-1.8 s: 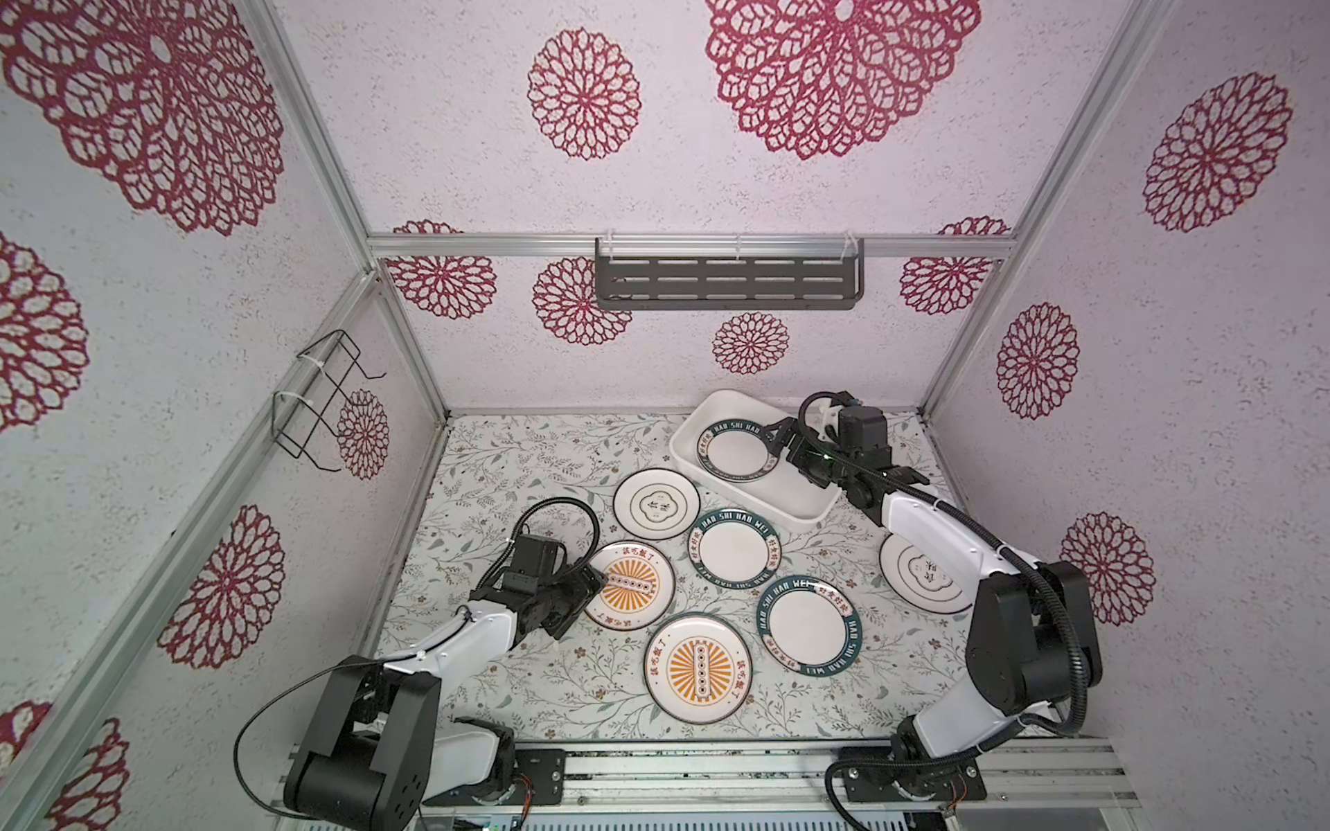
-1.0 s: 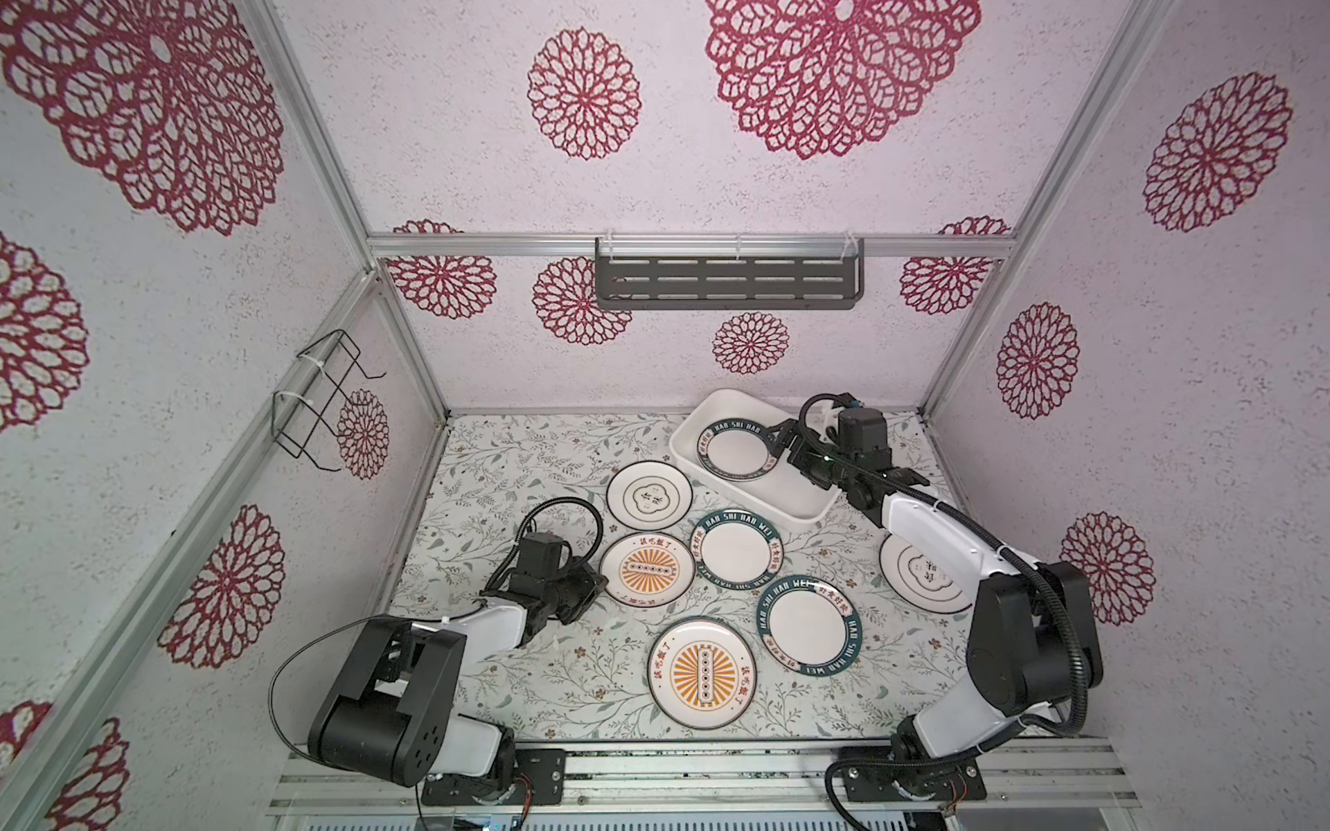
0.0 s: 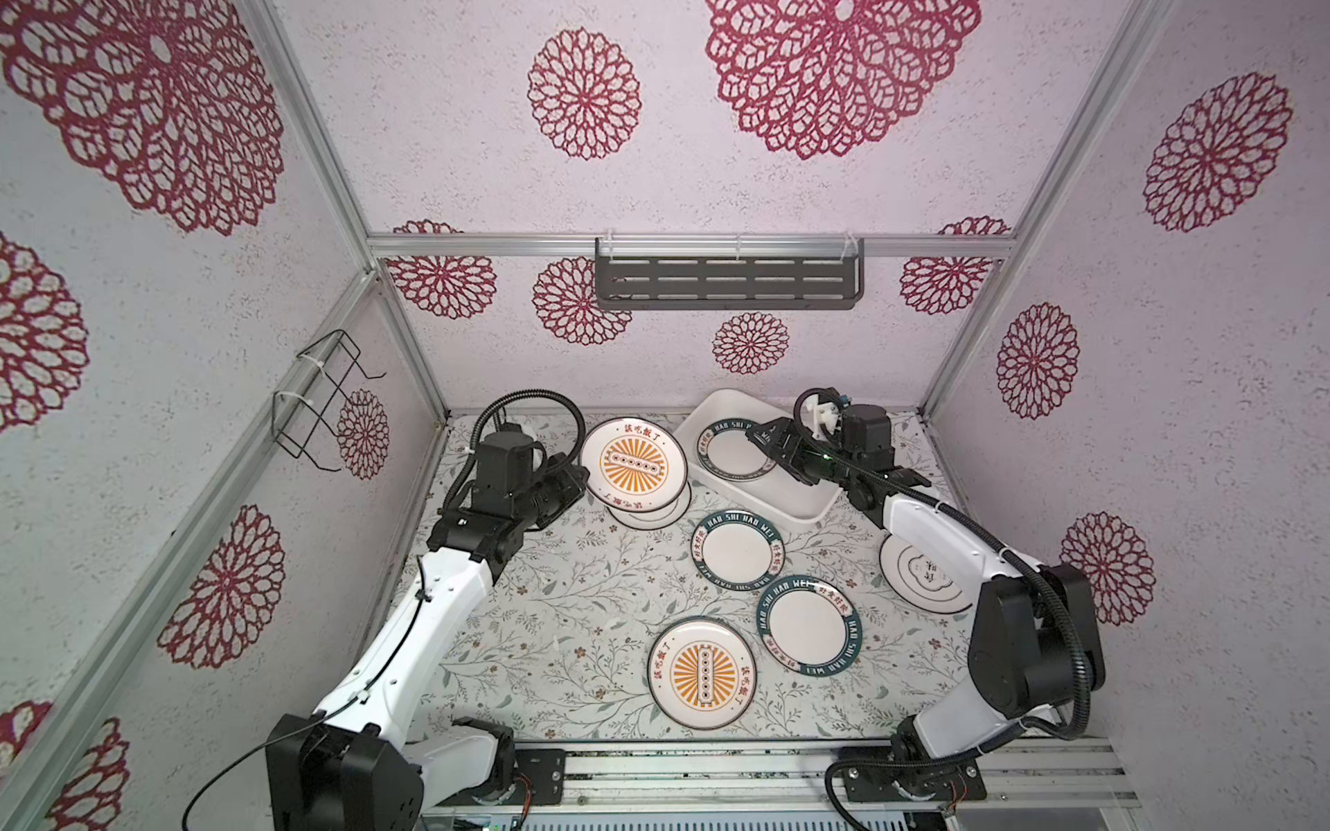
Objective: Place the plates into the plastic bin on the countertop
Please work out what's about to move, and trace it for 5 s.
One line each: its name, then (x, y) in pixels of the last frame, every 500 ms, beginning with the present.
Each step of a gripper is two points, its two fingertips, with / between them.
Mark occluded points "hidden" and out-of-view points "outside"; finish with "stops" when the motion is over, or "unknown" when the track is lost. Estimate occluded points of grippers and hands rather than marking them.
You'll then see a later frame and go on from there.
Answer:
orange sunburst plate: (634, 463) (678, 435) (699, 438) (706, 442) (733, 444) stops
robot's left gripper: (585, 475)/(588, 472) (635, 440)/(637, 438) (653, 441)/(657, 438) (634, 447)/(669, 421) (606, 444)/(649, 421) (583, 437)/(624, 413) (578, 438)/(617, 413) (581, 439)/(619, 413) (582, 438)/(619, 412) (582, 451)/(619, 425) (601, 488)/(643, 466)
robot's right gripper: (749, 432)/(775, 453) (730, 438)/(742, 456) (729, 448)/(732, 453) (735, 453)/(736, 455) (769, 456)/(771, 458) (771, 452)/(773, 454) (768, 450)/(770, 452) (764, 441)/(773, 451) (765, 443)/(781, 458) (757, 448)/(778, 465) (763, 443)/(794, 465)

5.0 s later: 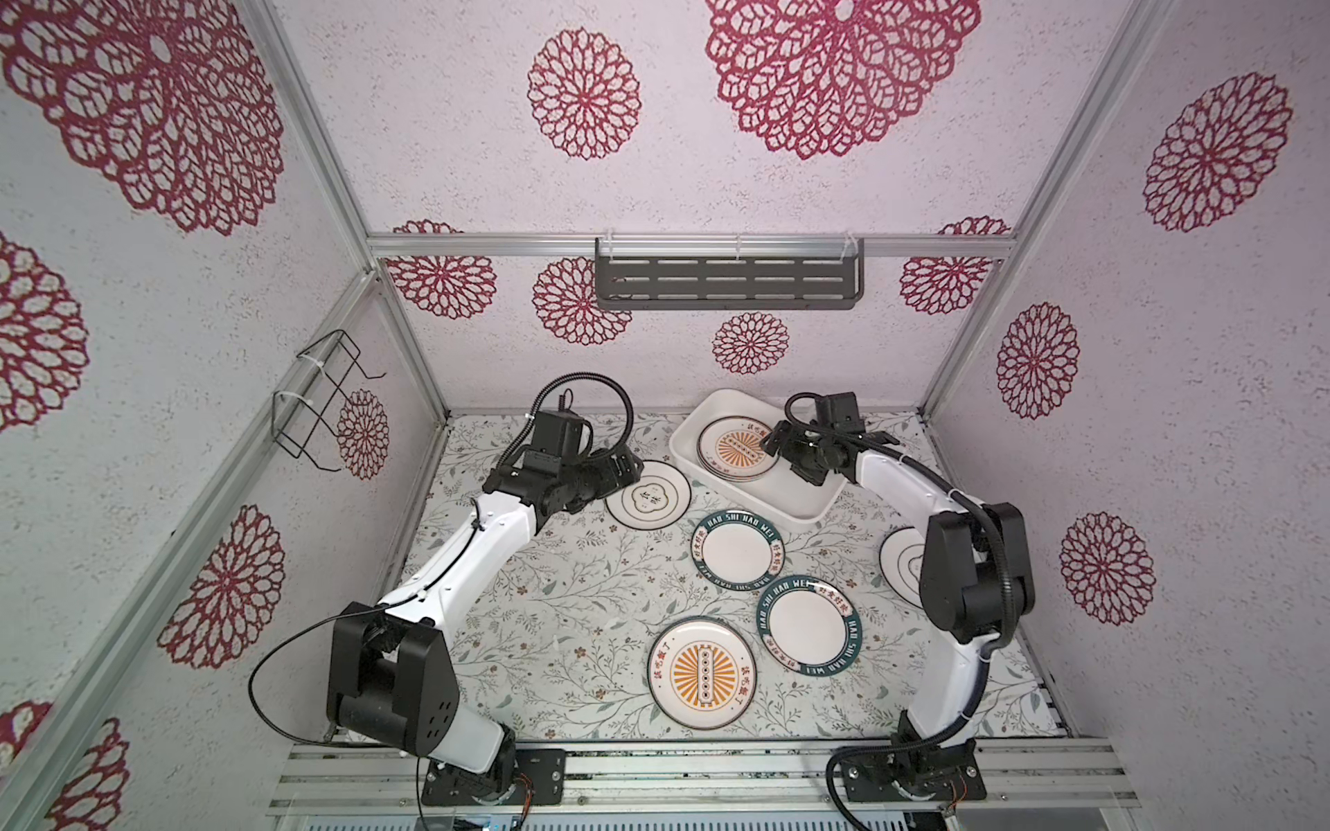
orange sunburst plate: (702, 671) (702, 671) (702, 671) (719, 671) (734, 646) (726, 636) (674, 564) (663, 493) (680, 438) (690, 436) (702, 436)
green-rimmed plate: (808, 625) (808, 625) (808, 625) (813, 624) (821, 621) (838, 617) stops
robot's left gripper: (601, 488)/(643, 466) (643, 626)/(690, 609) (649, 676)/(693, 659) (667, 662)/(690, 651) (680, 650)/(686, 647) (677, 639)/(680, 637) (629, 586)/(632, 584) (608, 496)/(611, 494) (638, 443)/(640, 441) (649, 432)/(652, 430) (634, 443)/(664, 414)
robot's right gripper: (763, 443)/(794, 465) (764, 458)/(797, 479) (769, 473)/(802, 493) (768, 473)/(802, 492) (769, 474)/(802, 493) (769, 474)/(803, 492) (767, 460)/(800, 480) (753, 445)/(775, 466) (731, 449)/(748, 468) (729, 438)/(734, 444) (735, 443)/(736, 445)

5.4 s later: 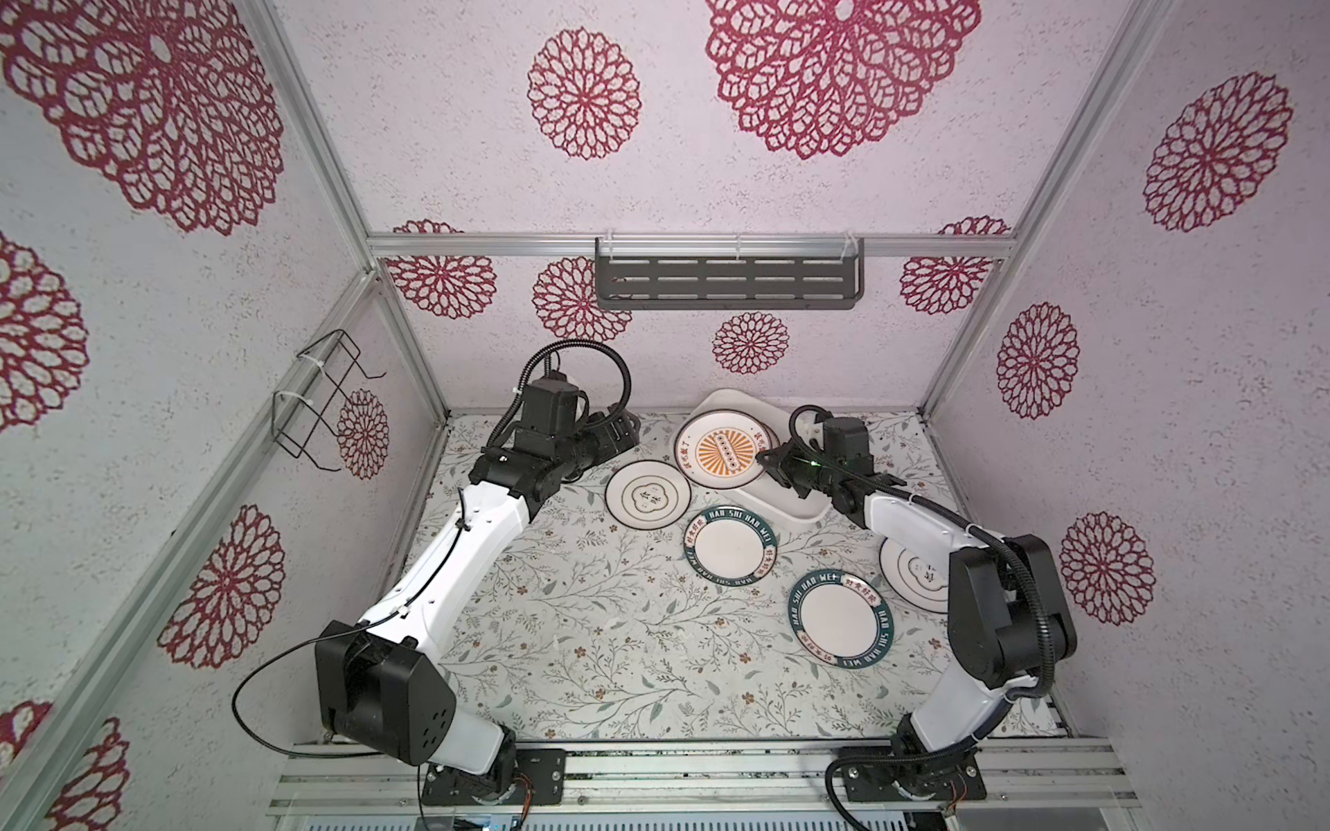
robot's left gripper: (595, 447)/(639, 423) (592, 451)/(637, 430) (597, 444)/(639, 423) (595, 439)/(635, 417) (596, 439)/(636, 418) (597, 443)/(637, 421) (589, 461)/(628, 435) (640, 514)/(681, 491) (676, 549)/(713, 527) (681, 556)/(711, 536) (690, 546)/(702, 537)
robot's right gripper: (759, 456)/(760, 457) (768, 439)/(770, 441) (768, 442)/(770, 443) (768, 439)/(771, 442) (766, 441)/(776, 451) (765, 444)/(781, 459) (765, 438)/(795, 459) (775, 442)/(815, 463) (789, 469)/(833, 489) (799, 480)/(843, 500) (808, 480)/(852, 501)

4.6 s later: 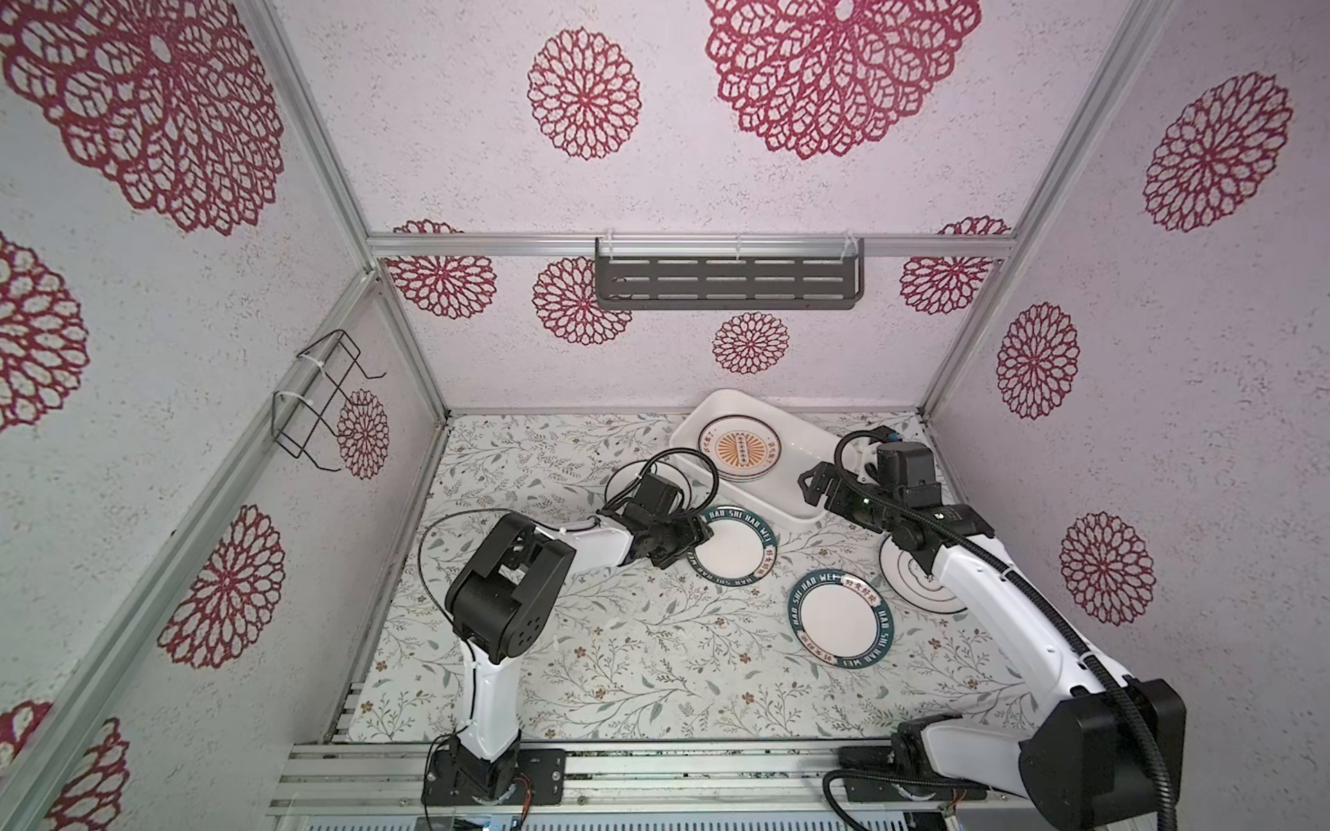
green-rimmed plate: (729, 546) (735, 545) (741, 541) (730, 539) (720, 489) (715, 453) (723, 454) (730, 455) (743, 452) (755, 444) (757, 440)
robot's left gripper: (685, 552)/(712, 534) (691, 546)/(700, 539) (699, 538)/(702, 536) (686, 541)/(689, 539) (674, 487)/(678, 485) (670, 439)/(673, 437) (681, 435)/(683, 433) (683, 440)/(698, 431) (651, 435)/(695, 414) (640, 434)/(688, 420) (617, 436)/(663, 422)
robot's right gripper: (801, 480)/(845, 499) (809, 481)/(853, 502) (818, 487)/(862, 509) (815, 483)/(856, 505) (790, 476)/(820, 497) (777, 463)/(792, 483) (769, 461)/(775, 471) (772, 466)/(773, 467) (785, 465)/(786, 467) (795, 456)/(796, 457) (791, 452)/(792, 453)

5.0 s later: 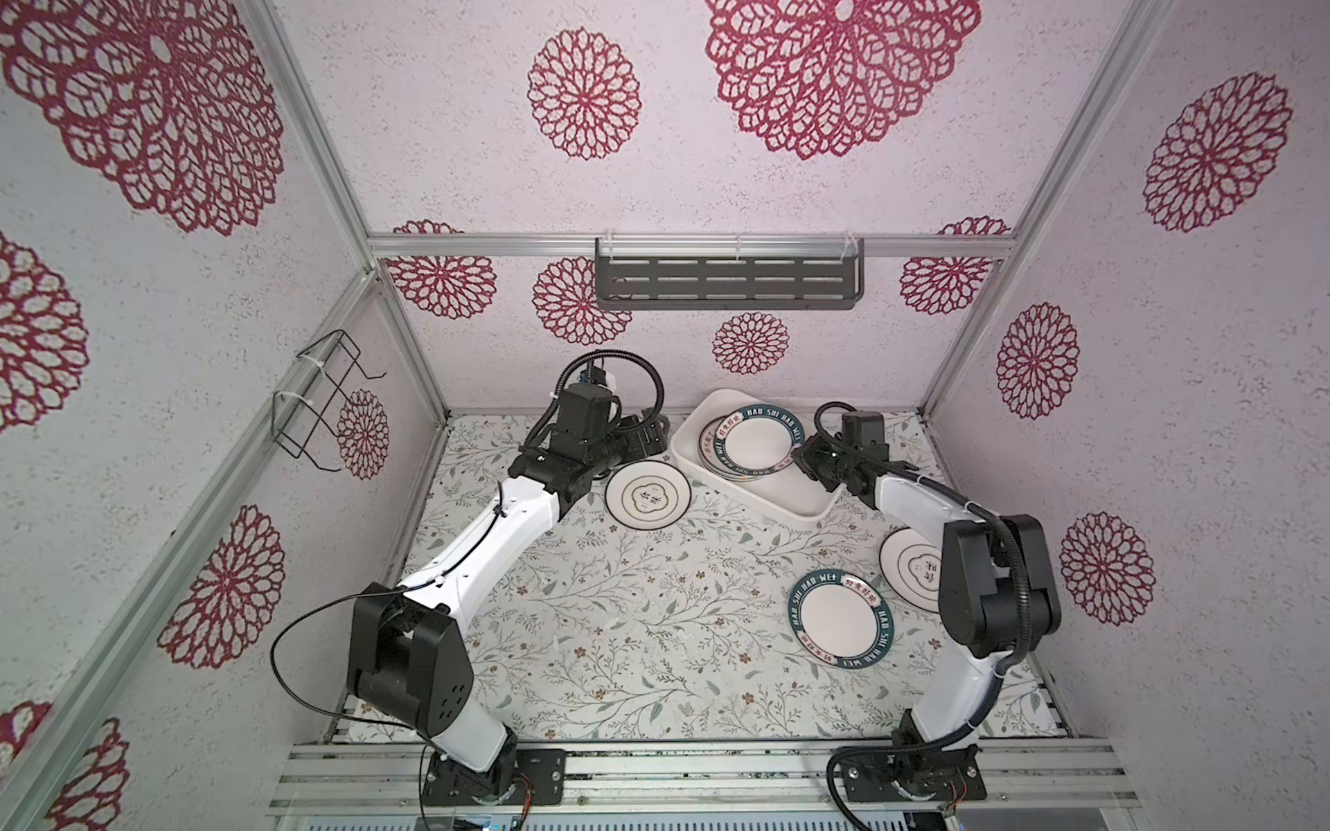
robot's left gripper: (620, 436)/(666, 422) (582, 428)/(624, 409) (576, 429)/(617, 410) (577, 428)/(617, 408) (579, 429)/(618, 409) (578, 444)/(615, 419) (582, 517)/(615, 484) (600, 543)/(625, 509) (611, 520)/(626, 495) (611, 509)/(615, 502) (613, 501)/(614, 498)
robot's right gripper: (792, 452)/(794, 454) (772, 452)/(773, 454) (773, 450)/(774, 451) (772, 450)/(780, 460) (765, 442)/(784, 462) (757, 426)/(791, 452) (767, 453)/(805, 471) (790, 468)/(829, 487) (798, 465)/(837, 486) (807, 457)/(845, 483) (806, 455)/(843, 482)

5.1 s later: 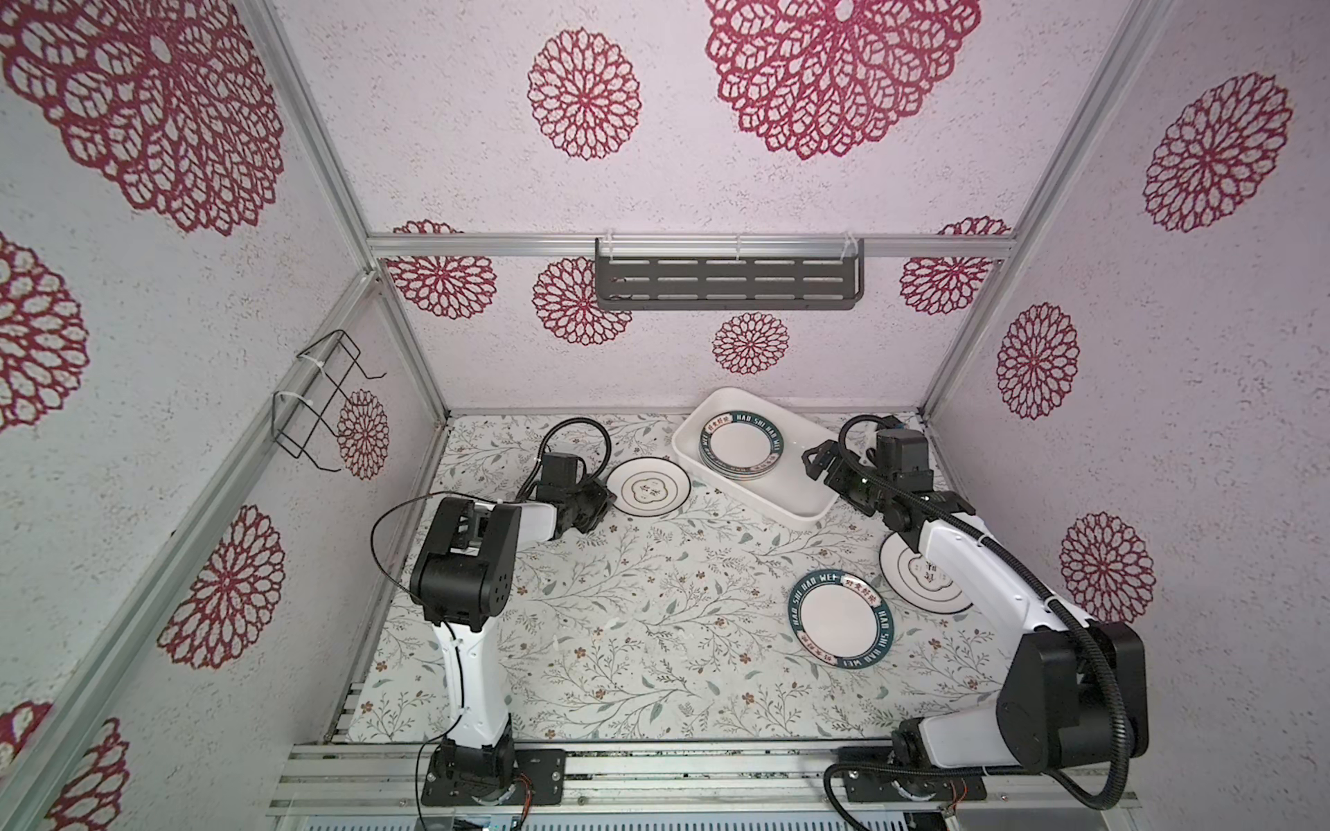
white plate with thin rings: (648, 486) (646, 486) (639, 489) (636, 486) (651, 459) (674, 445) (714, 439) (721, 438) (730, 446) (743, 456) (771, 447)
robot's left gripper: (613, 501)/(614, 498) (610, 500)/(612, 497) (600, 501)/(601, 498) (599, 499)/(601, 497) (606, 463)/(609, 460) (631, 453)/(634, 451) (671, 442)/(674, 440) (678, 444)/(681, 441) (659, 447)/(693, 425) (593, 421)/(646, 408) (524, 455)/(574, 440)
robot's right gripper: (805, 455)/(843, 482) (800, 461)/(837, 487) (798, 461)/(834, 488) (794, 480)/(829, 505) (790, 479)/(822, 504) (765, 463)/(785, 489) (744, 456)/(757, 476) (751, 459)/(752, 462) (758, 463)/(759, 464) (776, 473)/(777, 474) (802, 460)/(803, 462)

